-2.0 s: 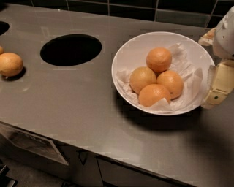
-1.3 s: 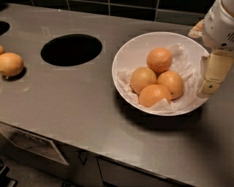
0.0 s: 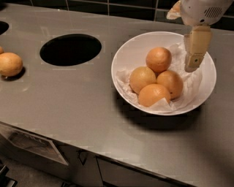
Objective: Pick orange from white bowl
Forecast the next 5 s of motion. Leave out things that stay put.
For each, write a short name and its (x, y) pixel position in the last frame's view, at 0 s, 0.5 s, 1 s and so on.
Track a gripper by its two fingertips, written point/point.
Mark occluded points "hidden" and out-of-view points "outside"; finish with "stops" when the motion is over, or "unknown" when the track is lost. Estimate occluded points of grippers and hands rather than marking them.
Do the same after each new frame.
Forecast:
robot gripper: (167, 18)/(189, 70) (165, 14)/(188, 68) (163, 12)/(188, 66) (163, 15)/(195, 65) (162, 18)/(203, 64) (158, 14)/(198, 60) (156, 15)/(199, 60) (156, 14)/(204, 56) (154, 14)/(207, 51) (150, 13)/(202, 50) (146, 13)/(198, 48)

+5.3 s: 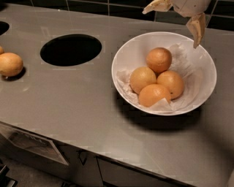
robot gripper: (143, 13)/(195, 47) (144, 17)/(196, 51) (144, 22)/(194, 53) (144, 26)/(190, 55) (143, 31)/(185, 57) (142, 36)/(181, 57) (141, 39)/(178, 59) (139, 41)/(176, 60) (137, 43)/(174, 62) (137, 45)/(173, 63) (138, 47)/(173, 65)

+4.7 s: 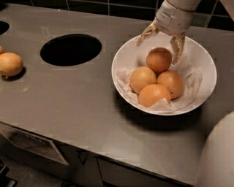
robot gripper: (137, 46)/(173, 64) (138, 47)/(174, 65) (138, 49)/(174, 65) (138, 51)/(175, 66) (139, 55)/(175, 67) (140, 56)/(176, 68) (140, 57)/(176, 68) (140, 57)/(176, 68) (140, 57)/(176, 68) (141, 58)/(176, 68) (143, 60)/(175, 69)

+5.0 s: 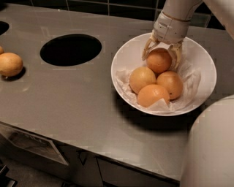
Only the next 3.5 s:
orange: (159, 60) (160, 61) (162, 60) (164, 59) (167, 58) (168, 57) (170, 54) (172, 54)
robot gripper: (143, 60)/(175, 69) (144, 61)/(174, 69) (146, 60)/(175, 70) (149, 58)/(176, 70) (151, 56)/(178, 70) (153, 54)/(179, 70) (154, 51)/(181, 67) (156, 50)/(183, 67)

